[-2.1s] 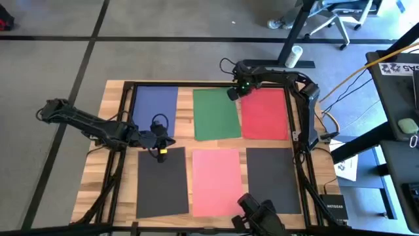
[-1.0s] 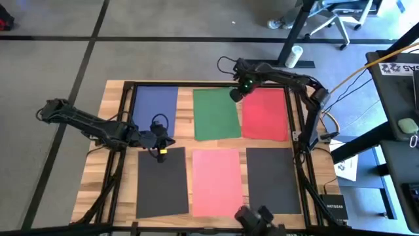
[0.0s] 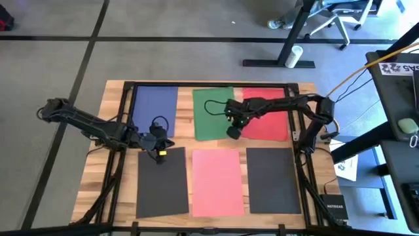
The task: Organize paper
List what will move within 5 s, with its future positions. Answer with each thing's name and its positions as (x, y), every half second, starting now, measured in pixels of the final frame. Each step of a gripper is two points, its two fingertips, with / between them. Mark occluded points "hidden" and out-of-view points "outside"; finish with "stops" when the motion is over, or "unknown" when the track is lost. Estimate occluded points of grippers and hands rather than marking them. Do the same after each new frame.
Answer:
right gripper: (240, 132)/(240, 130) (239, 133)/(238, 131) (237, 134)/(237, 132) (241, 135)/(240, 133) (245, 136)/(244, 134) (247, 136)/(246, 134) (246, 136)/(246, 134) (242, 136)/(241, 134) (237, 135)/(236, 133) (231, 137)/(230, 135) (224, 138)/(224, 136)

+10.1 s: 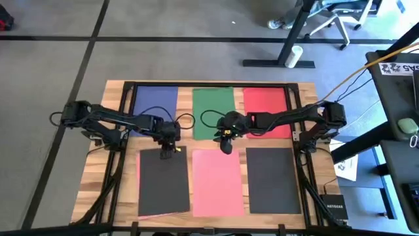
black paper sheet: (164, 180) (164, 180) (163, 180) (163, 176) (170, 169) (178, 163) (185, 157) (181, 157) (183, 156) (185, 156) (187, 156)
left gripper: (172, 150)/(172, 145) (171, 150)/(172, 145) (172, 149)/(173, 146) (173, 146)/(173, 144) (178, 141)/(179, 139) (184, 135)/(184, 133) (188, 131)/(189, 129) (188, 131)/(189, 129) (189, 128)/(189, 127) stops
right gripper: (213, 140)/(214, 135) (213, 140)/(214, 135) (213, 140)/(214, 135) (213, 140)/(213, 135) (208, 140)/(209, 135) (204, 140)/(205, 135) (199, 140)/(201, 134) (198, 142)/(200, 136) (203, 139)/(204, 135) (201, 138)/(202, 134) (201, 136)/(202, 131)

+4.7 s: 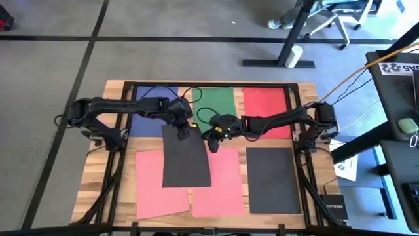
right gripper: (200, 138)/(202, 134) (201, 134)/(202, 130) (201, 134)/(203, 129) (201, 133)/(203, 128) (202, 132)/(203, 128) (203, 132)/(204, 128) (203, 132)/(205, 128) (204, 131)/(206, 128) (203, 129)/(204, 126) (203, 128)/(203, 126) (206, 129)/(206, 127)

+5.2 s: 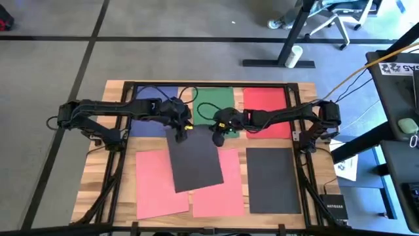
black paper sheet: (194, 157) (213, 163) (239, 169) (259, 174) (269, 177) (272, 179) stops
right gripper: (208, 129)/(209, 127) (228, 136)/(229, 134) (252, 142)/(253, 140) (272, 147)/(273, 145) (281, 150)/(282, 148) (283, 150)/(284, 148) (282, 151)/(282, 146) (260, 150)/(261, 145) (244, 152)/(244, 149) (244, 156)/(244, 153) (243, 155)/(243, 153)

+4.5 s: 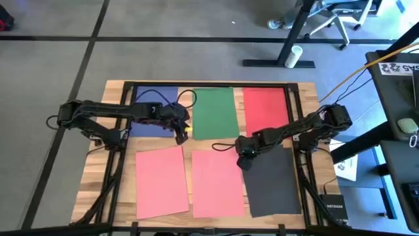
right gripper: (244, 156)/(244, 153) (243, 155)/(243, 153) (242, 155)/(242, 152) (242, 155)/(242, 152) (243, 156)/(243, 153) (244, 156)/(244, 153) (245, 156)/(245, 153) (246, 156)/(246, 153) (249, 158)/(249, 155) (249, 175)/(248, 173) (250, 181)/(249, 179)

